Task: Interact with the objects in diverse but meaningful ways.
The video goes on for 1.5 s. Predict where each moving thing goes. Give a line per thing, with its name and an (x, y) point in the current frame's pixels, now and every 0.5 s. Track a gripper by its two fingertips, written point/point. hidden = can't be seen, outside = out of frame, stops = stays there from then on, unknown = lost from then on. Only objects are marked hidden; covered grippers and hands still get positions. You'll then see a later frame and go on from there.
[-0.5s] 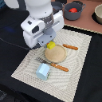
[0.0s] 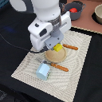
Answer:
yellow rectangular box: (54, 45) (60, 51) (58, 54) (58, 54)
gripper: (52, 47)/(57, 43) (58, 53)/(63, 49) (56, 54)/(62, 50) (55, 50)/(65, 41)

